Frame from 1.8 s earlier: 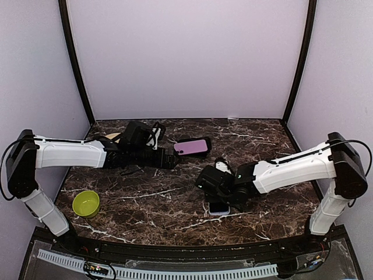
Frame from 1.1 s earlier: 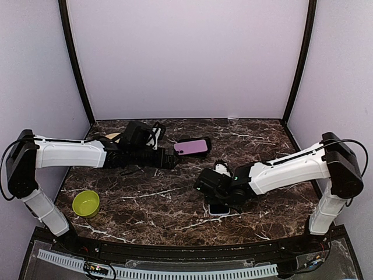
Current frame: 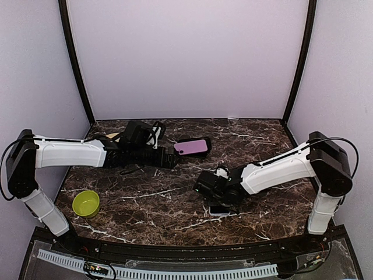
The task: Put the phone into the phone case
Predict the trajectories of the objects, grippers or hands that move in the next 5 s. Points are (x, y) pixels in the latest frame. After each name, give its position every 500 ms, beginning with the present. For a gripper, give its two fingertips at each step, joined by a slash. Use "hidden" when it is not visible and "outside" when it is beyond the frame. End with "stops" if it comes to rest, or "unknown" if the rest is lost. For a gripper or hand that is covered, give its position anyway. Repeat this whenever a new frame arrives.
black phone: (220, 198) (220, 198) (220, 198) (220, 198) (220, 198) (220, 198) (218, 199) (215, 199) (210, 186) (202, 167) (192, 156)
lavender phone case: (219, 198) (219, 198) (219, 198) (219, 198) (219, 198) (219, 198) (218, 199) (215, 200) (210, 187) (202, 167) (192, 156)
robot's left gripper: (161, 156)/(181, 159) (161, 156)/(181, 158) (161, 156)/(181, 159) (161, 156)/(181, 159) (160, 155)/(180, 158) (159, 155)/(179, 158) (159, 155)/(179, 158) (159, 155)/(179, 159) (161, 156)/(180, 160) (173, 142)/(184, 148) (179, 145)/(186, 150)
robot's right gripper: (209, 195)/(231, 195) (209, 191)/(232, 189) (224, 197)/(234, 196) (223, 201)/(229, 201) (216, 208)/(220, 207) (213, 197)/(238, 194) (209, 198)/(234, 197) (205, 200)/(224, 198) (203, 201)/(222, 197) (192, 161)/(214, 157) (177, 159)/(200, 154)

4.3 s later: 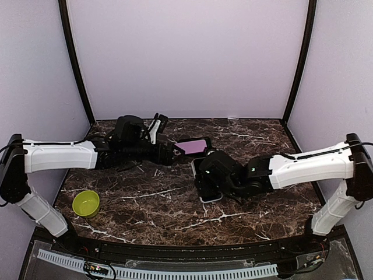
black phone: (207, 180) (197, 153) (187, 159) (187, 159) (185, 161) (186, 174) (186, 181) (187, 183) (190, 178) stops
lavender phone case: (207, 180) (197, 153) (187, 159) (187, 159) (185, 161) (186, 174) (186, 181) (187, 183) (190, 178) stops
robot's left gripper: (168, 149)/(184, 154) (178, 144)/(186, 151) (181, 145)/(184, 147) (182, 146)/(184, 147) (181, 149)/(182, 151) (184, 168)/(184, 172) (184, 174)/(183, 179) (184, 177)/(183, 181) (185, 173)/(184, 182) (185, 175)/(185, 179) (185, 177)/(185, 180)
robot's right gripper: (196, 182)/(216, 177) (186, 156)/(208, 151) (175, 161)/(198, 155) (176, 161)/(199, 155) (194, 160)/(214, 141) (188, 169)/(197, 141) (183, 175)/(186, 160) (183, 175)/(184, 170) (189, 169)/(190, 164) (190, 170)/(192, 158) (184, 170)/(185, 164)

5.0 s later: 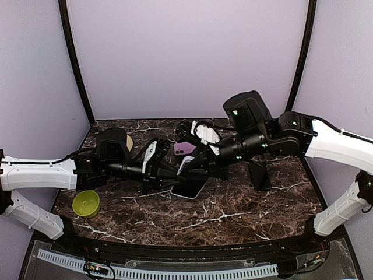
black phone: (191, 177) (191, 176) (190, 175) (189, 173) (185, 167) (182, 161) (189, 154) (221, 161) (231, 171) (233, 173) (234, 175)
lavender phone case: (191, 177) (191, 176) (190, 174) (189, 172) (185, 166) (182, 161) (189, 153) (221, 161) (231, 171) (233, 173) (234, 175)
robot's left gripper: (185, 177)/(185, 180) (185, 177)/(185, 180) (183, 171)/(183, 174) (183, 172)/(182, 175) (177, 164)/(176, 167) (175, 160)/(174, 163) (176, 149)/(175, 164) (160, 131)/(177, 145) (159, 133)/(177, 146) stops
robot's right gripper: (184, 170)/(185, 164) (184, 172)/(185, 164) (199, 163)/(201, 153) (197, 165)/(198, 160) (194, 169)/(195, 161) (191, 164)/(192, 159) (193, 158)/(194, 157) (227, 162)/(229, 162) (235, 171)/(237, 171) (237, 172)/(238, 172) (237, 172)/(240, 173)

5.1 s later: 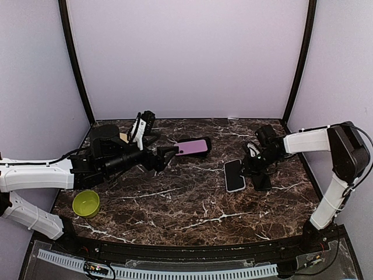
purple-backed phone: (191, 147) (191, 147) (191, 147) (191, 147) (191, 147) (191, 147) (191, 147) (191, 147) (188, 148) (184, 148) (182, 150)
robot's left gripper: (160, 135)/(178, 149) (160, 136)/(178, 149) (161, 135)/(178, 148) (158, 136)/(178, 150) (157, 136)/(178, 149) (155, 136)/(176, 150) (158, 139)/(179, 154) (158, 142)/(179, 157) stops
robot's right gripper: (238, 174)/(242, 175) (242, 177)/(247, 178) (245, 161)/(254, 159) (238, 152)/(257, 147) (207, 129)/(220, 128) (201, 133)/(210, 134) (200, 142)/(210, 143) (197, 145)/(205, 146) (197, 145)/(204, 148) (195, 147)/(199, 149) (196, 151)/(196, 152)

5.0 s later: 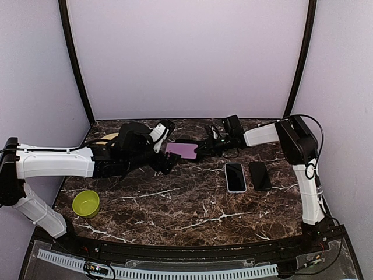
purple-backed phone: (182, 150) (188, 152) (192, 157) (190, 163) (181, 176) (176, 180) stops
robot's left gripper: (160, 141)/(180, 157) (159, 141)/(179, 156) (156, 139)/(177, 154) (142, 136)/(164, 143) (140, 135)/(162, 142) (140, 135)/(162, 142) (140, 135)/(162, 141) (140, 135)/(162, 142) (141, 135)/(163, 143) stops
robot's right gripper: (196, 152)/(197, 152) (200, 151)/(201, 152) (202, 156)/(203, 155) (195, 167)/(196, 166) (182, 186)/(183, 184) (177, 198)/(178, 192) (170, 201)/(172, 190) (193, 146)/(201, 141) (203, 146)/(214, 144) (207, 147)/(208, 147) (209, 139)/(210, 139)

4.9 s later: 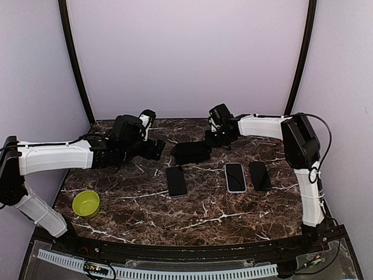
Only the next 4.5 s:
black phone case: (193, 149) (194, 145) (199, 210) (200, 230) (195, 225) (197, 222) (204, 216) (210, 210) (211, 208) (211, 207)
robot's right gripper: (209, 144)/(209, 144) (210, 136)/(210, 136) (200, 188)/(200, 187) (196, 211)/(196, 210) (187, 203)/(189, 189) (194, 207)/(209, 199) (201, 217)/(204, 216) (216, 198)/(216, 198) (204, 188)/(219, 182) (170, 175)/(192, 168)

